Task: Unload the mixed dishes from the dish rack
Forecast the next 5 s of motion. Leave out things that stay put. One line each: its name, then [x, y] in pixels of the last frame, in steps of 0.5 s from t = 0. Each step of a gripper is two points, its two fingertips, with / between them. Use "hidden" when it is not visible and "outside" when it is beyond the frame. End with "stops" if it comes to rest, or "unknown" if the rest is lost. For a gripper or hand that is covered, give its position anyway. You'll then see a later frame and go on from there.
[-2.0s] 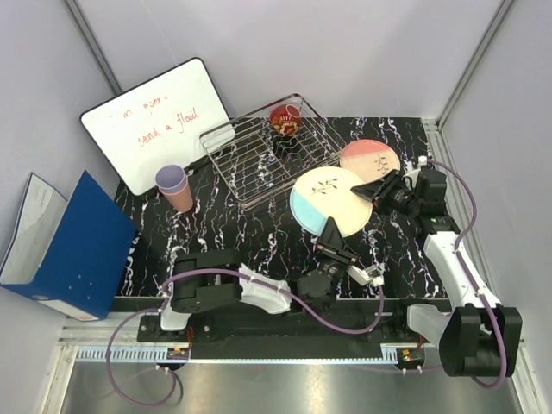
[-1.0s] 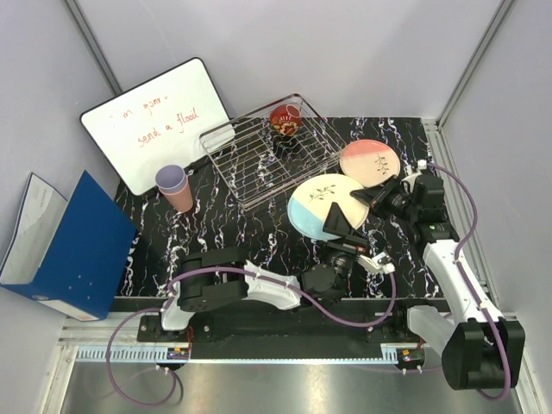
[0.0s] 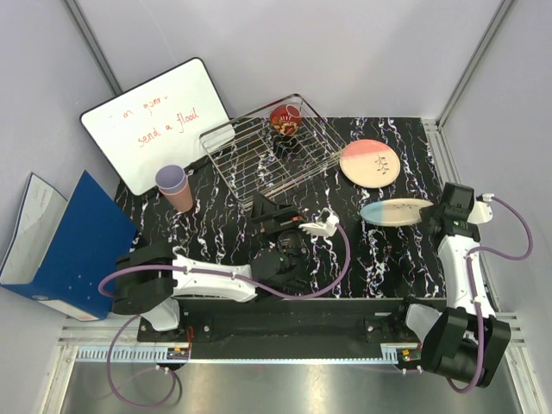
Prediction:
blue and cream plate: [397, 212] [406, 207] [402, 205] [397, 203] [392, 202] [390, 207] [384, 213] stops
robot's left gripper: [258, 193]/[276, 208] [264, 196]/[282, 211] [273, 199]/[289, 215] [280, 201]/[295, 217] [288, 207]/[301, 223] [292, 210]/[304, 226] [294, 211]/[306, 228] [296, 214]/[307, 231] [295, 210]/[306, 227] [269, 106]/[308, 120] [262, 107]/[293, 112]
robot's right gripper: [425, 214]/[426, 215] [436, 210]/[436, 212] [435, 200]/[436, 202] [425, 204]/[426, 206] [416, 210]/[417, 213] [412, 213]/[415, 223] [405, 219]/[410, 232] [400, 220]/[410, 242] [409, 208]/[417, 233] [400, 158]/[406, 178] [372, 141]/[385, 154]

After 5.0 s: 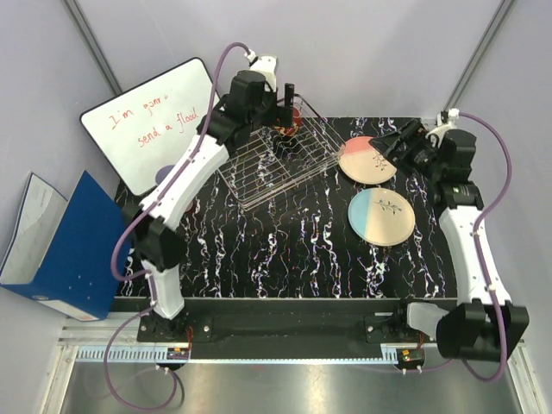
red floral bowl with cream interior: [285, 120] [285, 120] [285, 120] [285, 120] [286, 120] [289, 121] [301, 128] [306, 134] [312, 141] [314, 152] [313, 156]
wire dish rack: [272, 153] [272, 153] [272, 153] [272, 153] [271, 152] [268, 150] [272, 152] [275, 154] [277, 160] [278, 172] [279, 177]
whiteboard with red writing: [160, 125] [160, 125] [160, 125] [160, 125] [159, 125] [157, 126] [149, 131] stops
robot's left gripper: [262, 107]/[293, 112] [263, 132]/[290, 129] [265, 131]/[286, 119] [269, 134]/[290, 123] [268, 128]/[289, 117] [268, 128]/[290, 117] [272, 126]/[293, 117] [284, 129]/[304, 120] [285, 136]/[304, 127] [289, 143]/[309, 135] [295, 150]/[316, 144]
robot's right gripper: [371, 141]/[385, 154] [352, 114]/[367, 125] [348, 103]/[363, 114] [329, 131]/[346, 137] [331, 136]/[341, 139] [332, 148]/[332, 148] [337, 165]/[337, 165] [338, 172]/[338, 172] [339, 183]/[339, 183] [342, 200]/[342, 200] [336, 208]/[350, 211]

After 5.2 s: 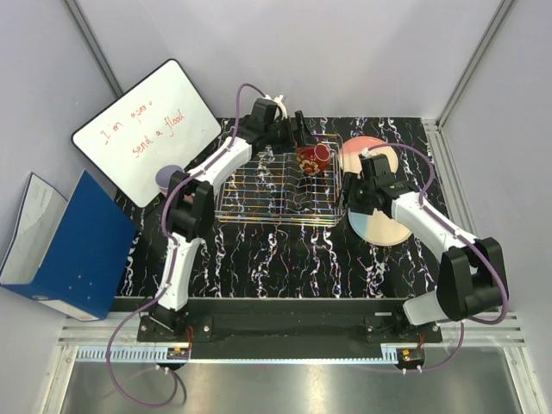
red floral bowl with cream interior: [313, 158] [314, 157] [309, 154] [303, 149] [307, 149] [314, 149] [314, 149] [314, 149] [315, 149] [316, 149] [320, 149]
wire dish rack: [279, 179] [280, 178] [278, 175] [274, 171] [277, 171] [282, 171] [282, 171] [282, 171] [283, 170] stops
robot's left gripper: [295, 150]/[316, 143] [296, 151]/[316, 144] [292, 150]/[313, 145] [282, 151]/[305, 148] [288, 153]/[308, 148] [295, 151]/[314, 146] [294, 142]/[315, 139] [294, 142]/[315, 139] [297, 147]/[317, 144] [298, 147]/[319, 144] [300, 150]/[321, 148]
robot's right gripper: [336, 206]/[350, 209] [337, 187]/[351, 191] [336, 187]/[351, 191] [336, 187]/[350, 191] [335, 192]/[349, 196] [334, 192]/[348, 197] [334, 192]/[348, 196] [333, 193]/[347, 197] [332, 195]/[345, 199] [330, 199]/[343, 203] [328, 199]/[341, 203]

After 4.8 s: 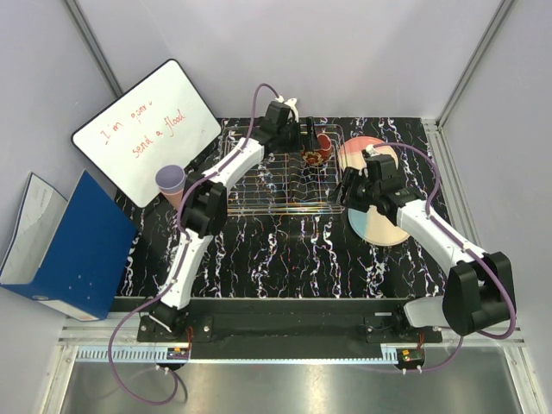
red floral bowl with cream interior: [316, 149] [324, 148] [332, 147] [334, 147] [335, 146] [336, 146] [334, 145] [319, 142] [304, 153] [289, 178] [297, 227]
wire dish rack: [285, 170] [289, 170] [291, 170] [292, 170] [292, 170] [292, 170] [292, 172] [281, 182] [275, 188] stops
robot's left gripper: [297, 149]/[319, 147] [307, 149]/[325, 146] [327, 147]/[340, 142] [331, 155]/[343, 149] [330, 157]/[346, 156] [330, 156]/[345, 160] [339, 156]/[339, 156] [328, 160]/[328, 160] [318, 134]/[319, 134] [315, 182]/[315, 182] [298, 244]/[298, 244]
robot's right gripper: [329, 199]/[342, 203] [328, 200]/[341, 204] [328, 201]/[341, 205] [329, 203]/[342, 207] [340, 188]/[354, 192] [346, 184]/[359, 189] [346, 187]/[360, 192] [347, 187]/[360, 191] [347, 185]/[361, 190] [357, 170]/[370, 177] [356, 169]/[369, 175]

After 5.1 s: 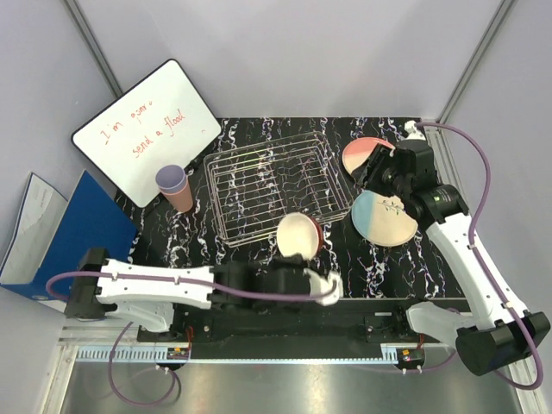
red floral bowl with cream interior: [300, 235] [303, 267] [315, 279] [320, 269] [318, 267] [316, 267] [317, 260] [315, 243] [314, 240] [316, 249] [314, 250]
robot's left gripper: [299, 256]/[299, 257] [295, 291]/[295, 291] [303, 299]/[303, 299] [310, 286]/[310, 287] [311, 283]/[311, 284] [308, 284]/[308, 285] [308, 269]/[304, 284] [299, 232]/[305, 265] [264, 217]/[288, 239] [257, 215]/[286, 232] [253, 213]/[283, 227]
robot's right gripper: [353, 173]/[367, 178] [354, 216]/[367, 220] [349, 242]/[362, 246] [344, 252]/[359, 254] [328, 260]/[345, 261] [335, 268]/[336, 268] [334, 264]/[334, 264] [335, 252]/[335, 252] [332, 251]/[332, 251] [334, 256]/[335, 256] [331, 258]/[331, 258]

